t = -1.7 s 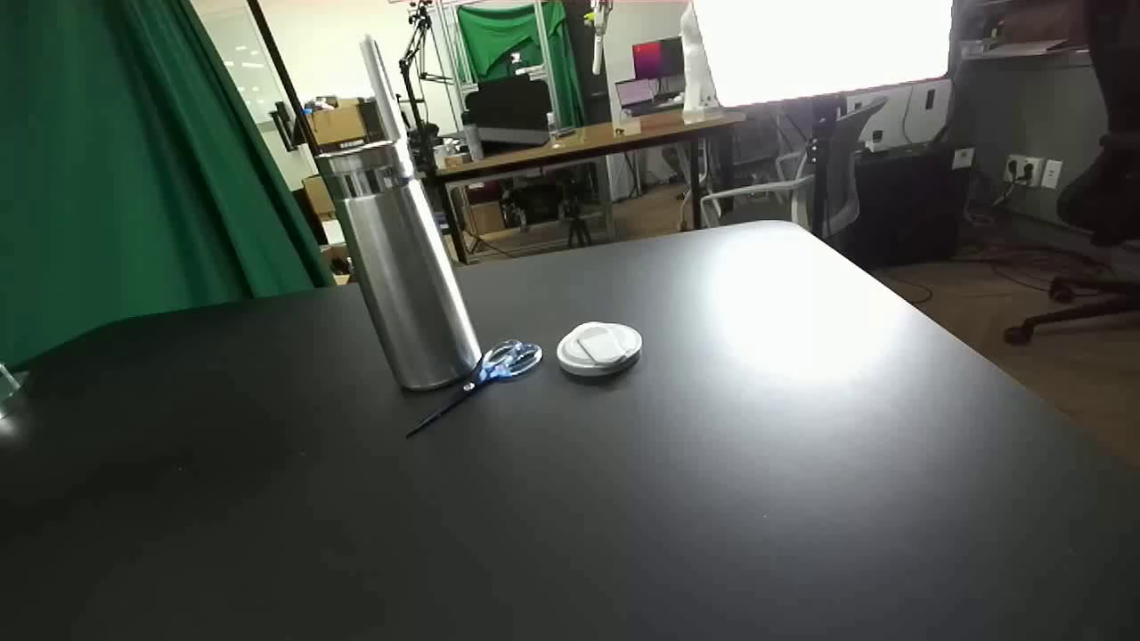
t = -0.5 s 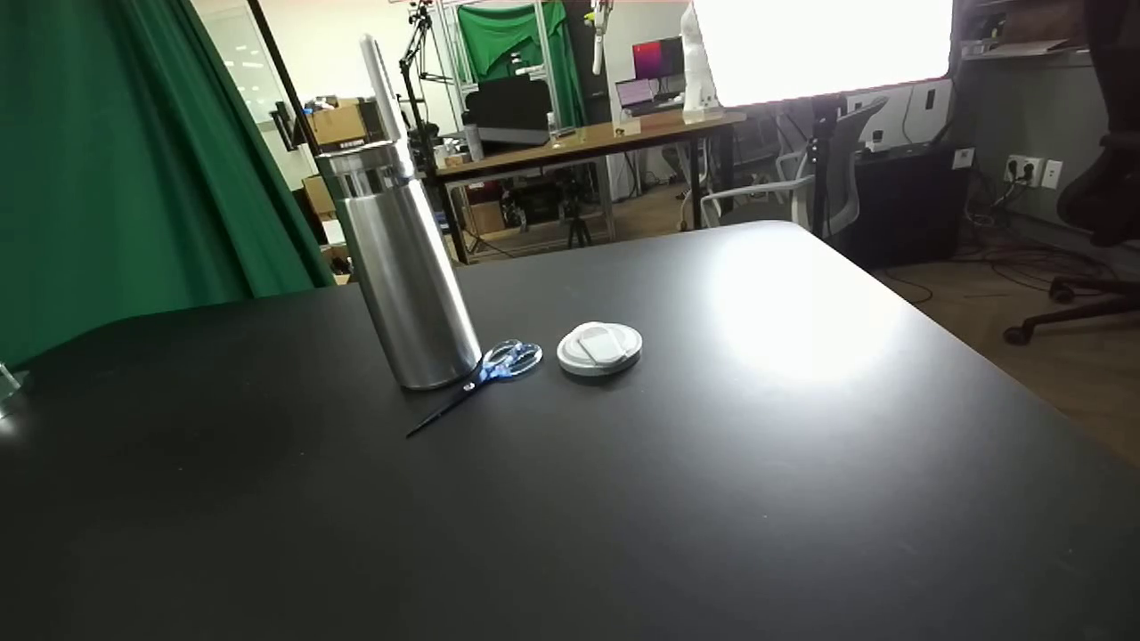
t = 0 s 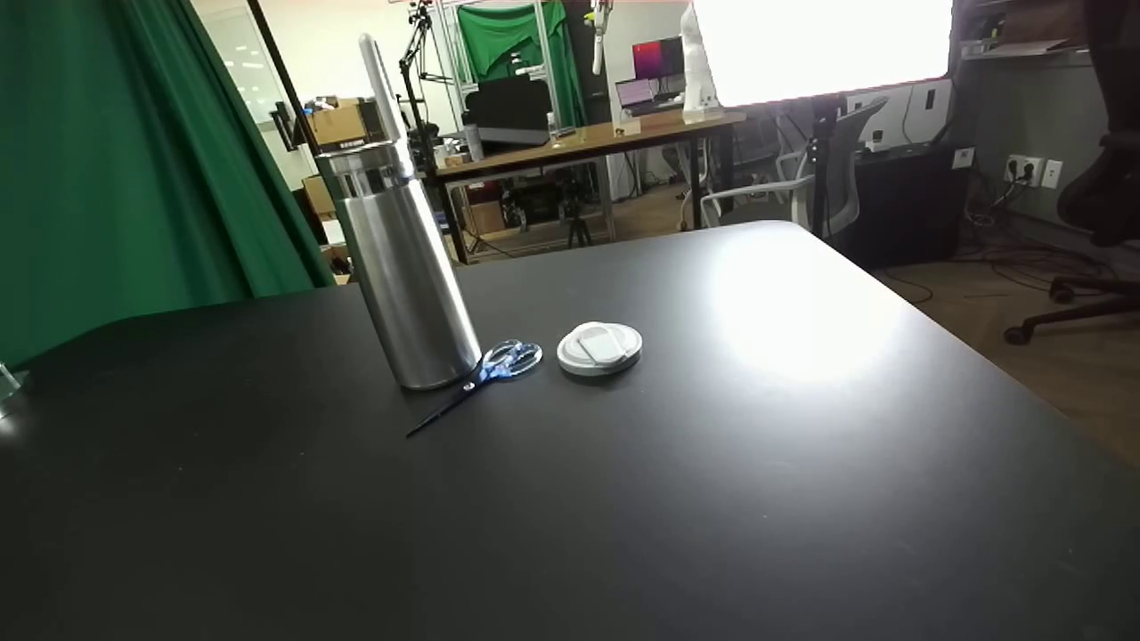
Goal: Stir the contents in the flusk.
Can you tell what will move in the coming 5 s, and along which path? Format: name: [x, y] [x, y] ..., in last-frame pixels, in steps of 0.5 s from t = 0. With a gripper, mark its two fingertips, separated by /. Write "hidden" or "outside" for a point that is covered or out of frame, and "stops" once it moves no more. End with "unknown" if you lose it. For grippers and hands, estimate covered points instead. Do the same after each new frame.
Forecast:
white long-handled stirrer: [404, 189] [404, 189] [404, 189] [404, 189] [404, 189] [404, 189] [404, 189] [404, 189] [404, 189] [403, 189] [394, 165]
gripper: outside outside outside [400, 8]/[298, 29] [405, 16]/[302, 36] [406, 18]/[303, 38] [419, 46]/[324, 67] [434, 66]/[339, 88] [418, 96]/[366, 107] [396, 117]/[381, 120] [389, 96]/[374, 99]

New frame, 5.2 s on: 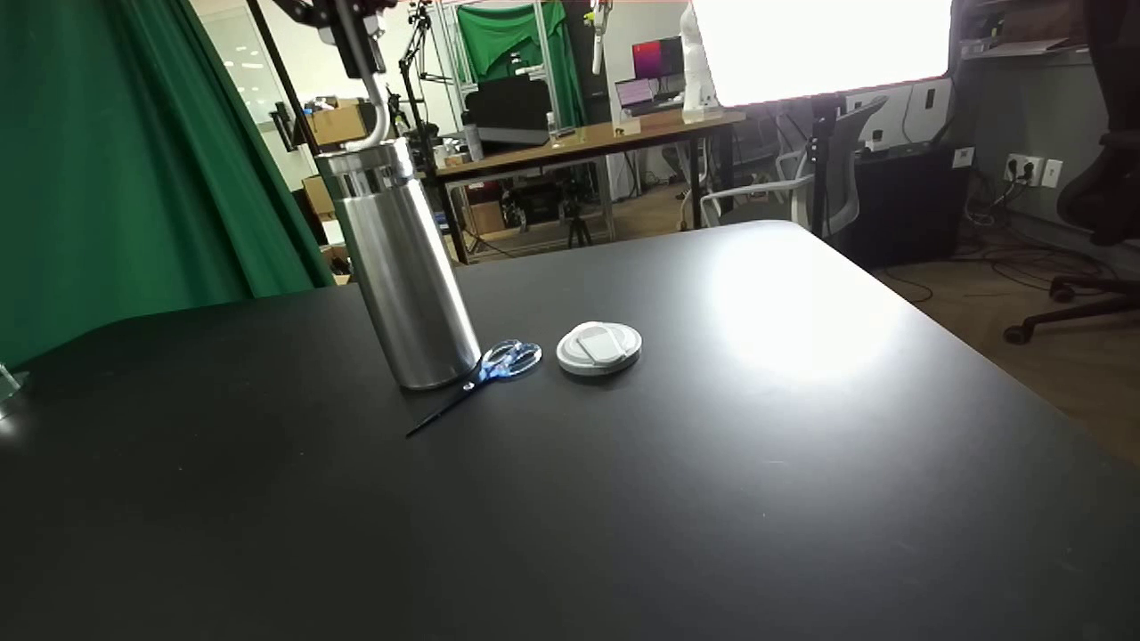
stainless steel flask: [403, 265] [408, 254] [410, 250] [408, 253] [401, 264] [393, 267] [388, 269] [387, 269] [387, 265] [384, 267] [376, 273]
white long-handled stirrer: [388, 151] [341, 97] [327, 71] [348, 125] [353, 180] [339, 190] [331, 162] [327, 120] [322, 105] [327, 146] [326, 185]
gripper: [378, 72]/[363, 75] outside outside [321, 15]/[305, 19] [335, 113]/[319, 116] [328, 135]/[312, 137] [316, 91]/[299, 94] [291, 16]/[274, 20] outside [285, 37]/[268, 40] [307, 124]/[290, 127]

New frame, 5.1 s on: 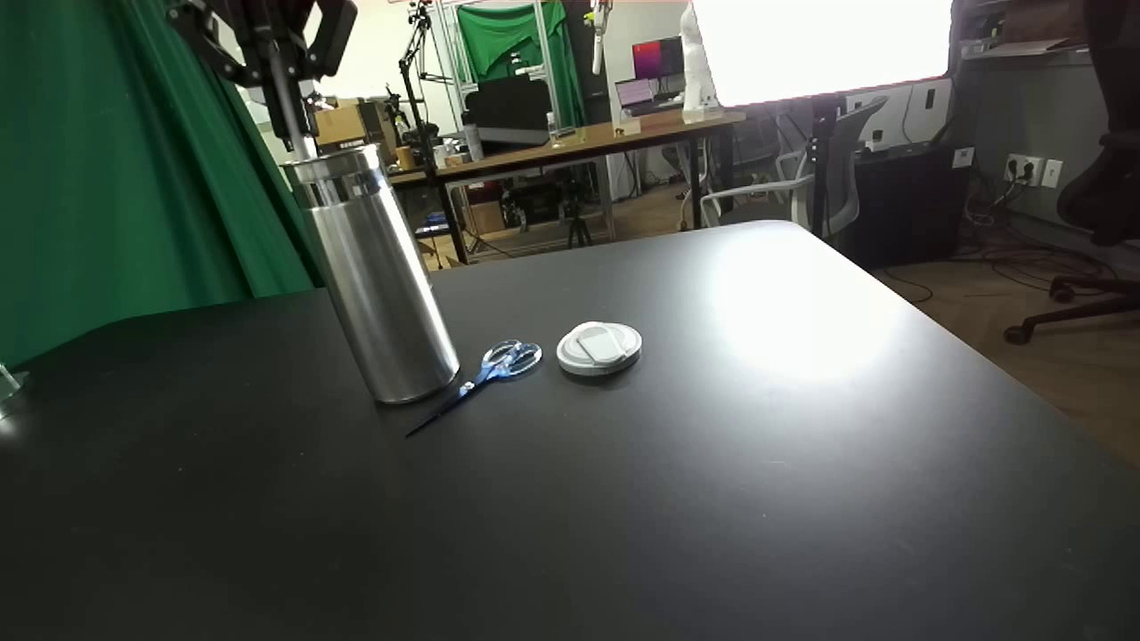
white long-handled stirrer: [326, 196] [325, 178] [331, 130] [319, 91] [328, 126] [326, 179] [327, 175] [323, 121] [310, 79] [308, 109] [308, 150]
gripper: [311, 135]/[294, 138] [311, 117]/[295, 119] [297, 35]/[280, 37] outside [285, 18]/[267, 20] [314, 122]/[296, 124] [316, 112]/[299, 114] outside outside [274, 51]/[254, 52] [296, 124]/[277, 125]

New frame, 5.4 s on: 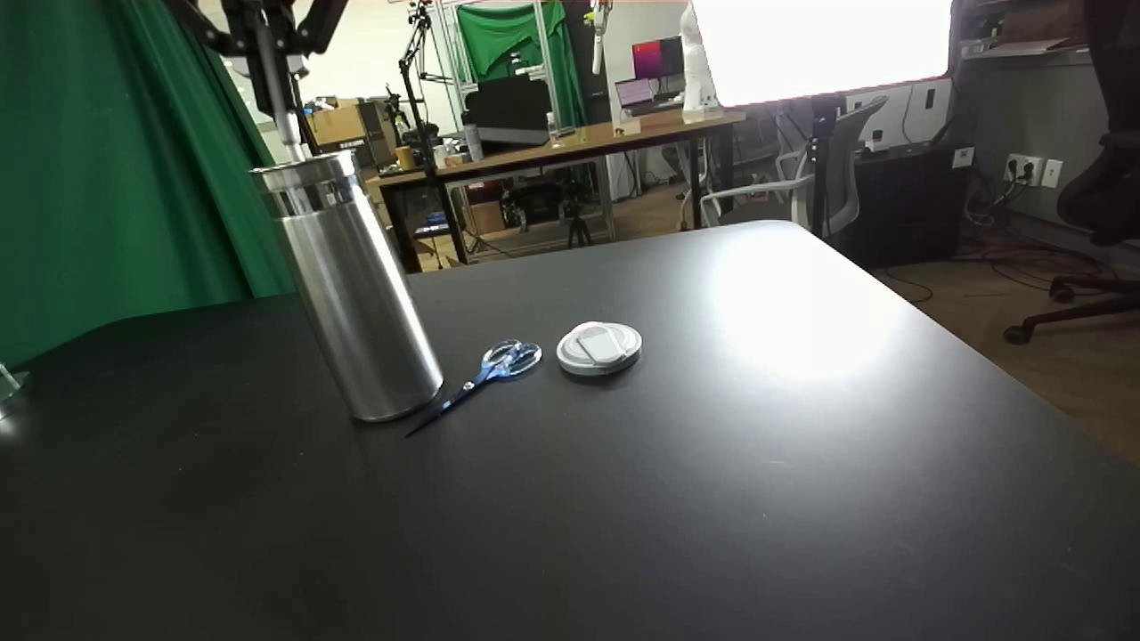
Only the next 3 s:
white long-handled stirrer: [308, 183] [315, 132] [306, 107] [303, 158] [309, 195] [310, 201] [297, 204]
gripper: [295, 110]/[277, 111] [265, 5]/[245, 6] outside [279, 82]/[260, 83] [302, 137]/[283, 138] [333, 116]/[255, 120] [347, 28]/[225, 40]

